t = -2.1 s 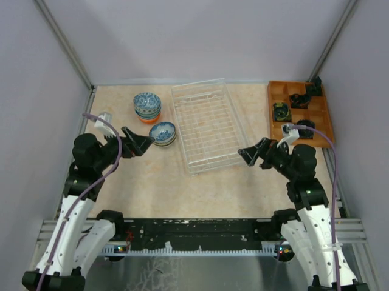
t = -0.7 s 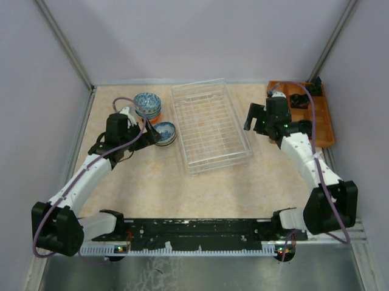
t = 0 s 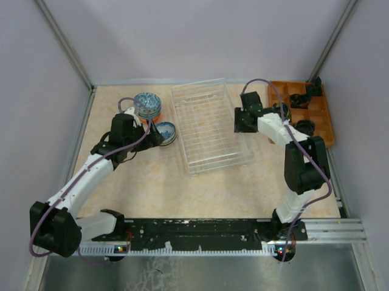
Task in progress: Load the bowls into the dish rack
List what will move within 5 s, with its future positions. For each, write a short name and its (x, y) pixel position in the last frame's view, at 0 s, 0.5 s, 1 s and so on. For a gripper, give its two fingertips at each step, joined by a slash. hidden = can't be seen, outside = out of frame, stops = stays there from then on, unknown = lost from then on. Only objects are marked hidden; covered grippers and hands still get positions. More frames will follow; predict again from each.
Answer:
white wire dish rack: (210, 127) (216, 131) (222, 136) (228, 140) stops
blue and white bowl: (163, 132) (163, 132) (163, 132) (163, 132) (162, 132) (160, 132) (162, 124) (190, 120) (215, 116) (223, 111) (218, 106)
robot's left gripper: (147, 144)/(164, 139) (147, 144)/(164, 139) (145, 136)/(163, 132) (160, 130)/(177, 130) (164, 136)/(174, 137) (169, 134)/(169, 134) (170, 121)/(170, 121) (190, 107)/(190, 107) (220, 111)/(220, 111) (227, 106)/(227, 106) (223, 101)/(223, 101)
robot's right gripper: (236, 131)/(245, 131) (251, 148)/(251, 148) (255, 156)/(261, 156) (249, 149)/(262, 150) (244, 143)/(258, 143) (244, 143)/(257, 143) (243, 143)/(257, 143) (245, 144)/(259, 144) (247, 143)/(263, 142) (251, 145)/(267, 144) (250, 148)/(266, 146)

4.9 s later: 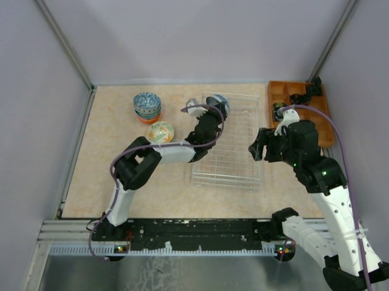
blue and white bowl: (218, 106) (215, 105) (216, 106) (217, 106) (216, 107) (215, 108) (213, 109) stops
robot's left gripper: (223, 102)/(223, 102) (221, 101)/(221, 101) (221, 101)/(221, 101) (222, 102)/(222, 102) (221, 103)/(221, 103) (218, 103)/(218, 103) (216, 105)/(216, 105) (215, 110)/(216, 109) (214, 114)/(215, 111) (212, 118)/(215, 112) (210, 120)/(215, 113)
robot's right gripper: (250, 148)/(266, 146) (249, 151)/(264, 150) (248, 154)/(264, 152) (247, 154)/(263, 152) (246, 155)/(263, 153) (245, 156)/(261, 153) stops

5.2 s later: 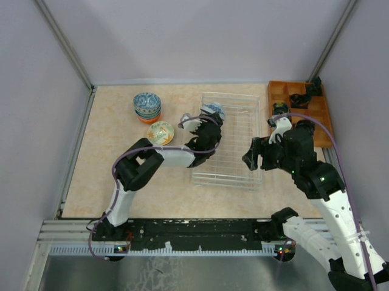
robot's left gripper: (209, 120)/(215, 112) (209, 114)/(217, 107) (208, 113)/(219, 106) (208, 109)/(219, 103) (207, 105)/(225, 100) (207, 97)/(227, 94) (219, 105)/(236, 103) (219, 111)/(233, 110) (222, 111)/(233, 109) (227, 106)/(227, 106) (223, 107)/(223, 107)
robot's right gripper: (243, 157)/(260, 154) (243, 157)/(260, 154) (242, 157)/(260, 153) (242, 156)/(259, 153) (240, 154)/(257, 152) (234, 142)/(252, 140) (240, 136)/(257, 135) (240, 138)/(257, 137) (239, 141)/(256, 140) stops

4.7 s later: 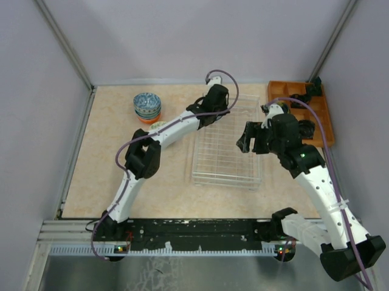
blue and white bowl: (215, 111) (213, 117) (218, 123) (213, 127) (210, 128) (208, 121) (180, 115) (162, 132) (158, 133) (147, 134) (141, 135)
cream floral bowl: (160, 133) (160, 133) (160, 133) (160, 133) (160, 133) hidden (160, 133) (161, 135) (158, 135) (147, 135) (141, 137)
robot's left gripper: (225, 107)/(225, 107) (222, 112)/(222, 112) (224, 119)/(224, 119) (219, 123)/(219, 123) (216, 124)/(216, 124) (211, 118)/(211, 118) (188, 108)/(188, 108) (173, 127)/(173, 127) (168, 128)/(168, 128) (156, 131)/(156, 131) (149, 135)/(155, 134)
robot's right gripper: (238, 142)/(254, 142) (238, 143)/(254, 142) (238, 144)/(254, 143) (238, 143)/(254, 142) (235, 133)/(252, 134) (235, 136)/(251, 137) (235, 135)/(251, 136) (213, 141)/(229, 139) (199, 145)/(215, 141) (186, 146)/(202, 141) (190, 153)/(196, 150)

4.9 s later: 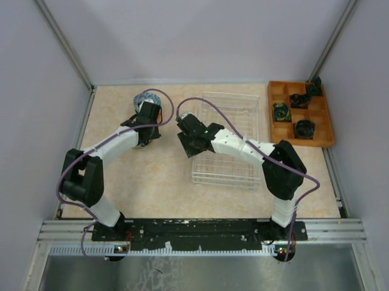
white wire dish rack: (228, 140) (218, 142) (212, 147) (212, 147) (212, 147) (212, 147) (212, 147) (211, 148) (214, 153) (217, 155) (217, 155)
robot's left gripper: (149, 135)/(154, 134) (147, 132)/(158, 130) (150, 126)/(161, 125) (156, 107)/(168, 106) (164, 104)/(176, 104) (165, 104)/(177, 104) (165, 107)/(178, 107) (165, 110)/(177, 111) (163, 113)/(176, 114) (167, 123)/(179, 124) (151, 123)/(165, 122)
robot's right gripper: (188, 153)/(195, 150) (192, 168)/(193, 166) (201, 182)/(215, 165) (223, 148)/(247, 143) (232, 164)/(253, 165) (236, 165)/(255, 167) (238, 171)/(253, 172) (259, 161)/(260, 161) (267, 149)/(267, 149) (266, 141)/(277, 140) (250, 134)/(273, 134)

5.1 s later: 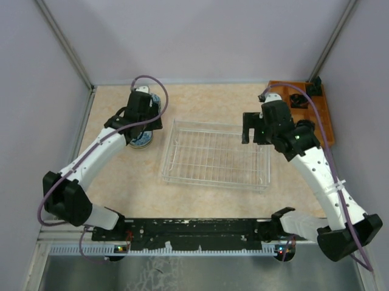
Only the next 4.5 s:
blue and white bowl: (140, 135) (140, 135) (140, 135) (138, 127) (165, 113) (224, 117) (249, 131) (252, 136) (252, 139) (251, 139)
robot's left gripper: (145, 124)/(160, 122) (147, 131)/(156, 130) (150, 133)/(151, 133) (147, 127)/(147, 127) (164, 99)/(164, 99) (230, 115)/(230, 115) (250, 126)/(250, 126) (250, 135)/(250, 135) stops
robot's right gripper: (244, 135)/(267, 135) (237, 143)/(258, 141) (234, 146)/(254, 144) (233, 147)/(253, 144) (237, 142)/(258, 140) (253, 135)/(278, 134) (256, 143)/(281, 145) stops

